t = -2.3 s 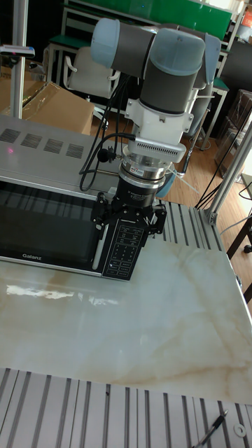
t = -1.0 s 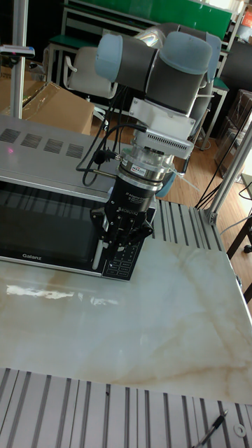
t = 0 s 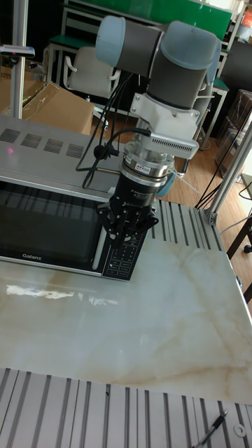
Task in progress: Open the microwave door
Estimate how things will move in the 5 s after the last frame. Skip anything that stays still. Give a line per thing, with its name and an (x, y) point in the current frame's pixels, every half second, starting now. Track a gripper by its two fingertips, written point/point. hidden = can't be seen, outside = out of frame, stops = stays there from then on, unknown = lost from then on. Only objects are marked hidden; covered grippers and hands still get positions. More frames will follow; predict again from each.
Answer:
black two-finger gripper: (115, 248)/(119, 249) (114, 245)/(122, 247) (112, 242)/(127, 244) (108, 240)/(124, 243) (103, 239)/(120, 242) (99, 237)/(116, 240) (96, 235)/(113, 237) (97, 232)/(114, 235) (97, 233)/(114, 236) stops

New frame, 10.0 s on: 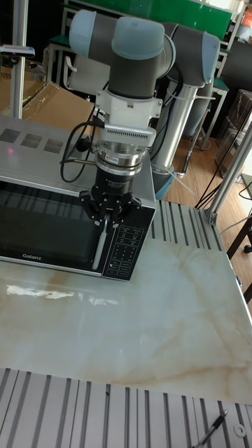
black microwave door with silver handle: (52, 227) (52, 228) (52, 230) (52, 231) (52, 232) (52, 232) (52, 232) (52, 231) (52, 231) (51, 233) (51, 235)
black two-finger gripper: (99, 235)/(109, 237) (98, 238)/(108, 240) (97, 241)/(108, 243) (96, 244)/(107, 246) (94, 239)/(111, 241) (92, 233)/(115, 236) (94, 225)/(114, 228) (98, 215)/(110, 217) (102, 206)/(106, 207) (100, 203)/(104, 204) (98, 203)/(102, 204)

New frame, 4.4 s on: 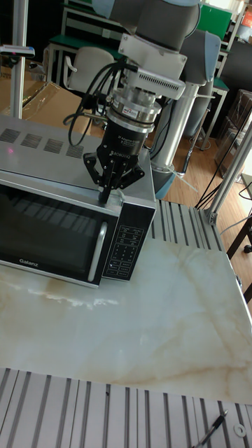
black microwave door with silver handle: (51, 233) (51, 234) (51, 236) (50, 238) (50, 240) (49, 243) (48, 245) (47, 248) (45, 251) (43, 254) (41, 256)
black two-finger gripper: (101, 202)/(105, 204) (99, 203)/(103, 204) (98, 205)/(102, 206) (104, 212)/(108, 213) (111, 218)/(115, 219) (108, 222)/(112, 223) (103, 225)/(107, 226) (97, 228)/(101, 230) (93, 235)/(97, 236) (89, 242)/(93, 243) (87, 246)/(91, 247)

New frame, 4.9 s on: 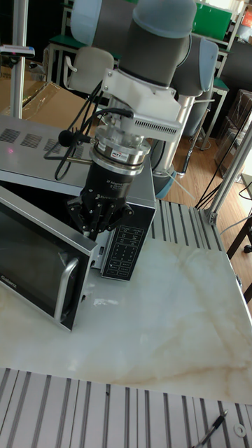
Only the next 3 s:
black two-finger gripper: (87, 246)/(91, 247) (88, 247)/(92, 248) (94, 247)/(98, 248) (118, 242)/(122, 243) (126, 231)/(130, 232) (134, 221)/(139, 222) (141, 212)/(145, 213)

